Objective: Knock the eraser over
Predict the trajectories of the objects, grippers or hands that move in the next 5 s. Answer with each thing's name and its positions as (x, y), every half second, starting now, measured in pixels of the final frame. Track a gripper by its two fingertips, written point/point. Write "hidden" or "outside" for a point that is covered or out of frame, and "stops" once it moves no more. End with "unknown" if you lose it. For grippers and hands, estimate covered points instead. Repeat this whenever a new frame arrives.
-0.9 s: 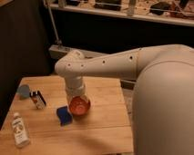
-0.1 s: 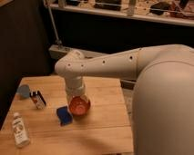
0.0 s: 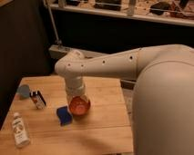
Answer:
black and white eraser: (38, 100) (38, 100) (38, 100) (38, 100) (38, 100) (38, 100) (38, 100) (38, 100) (38, 100) (38, 98) (40, 94)
robot's right gripper: (68, 102)/(87, 100) (68, 102)/(87, 100) (68, 102)/(87, 100) (68, 102)/(87, 100) (64, 102)/(83, 99) (45, 104)/(64, 96) (35, 104)/(44, 100) (34, 105)/(36, 105) (35, 105)/(37, 104) (35, 95)/(36, 94) (39, 78)/(40, 78)

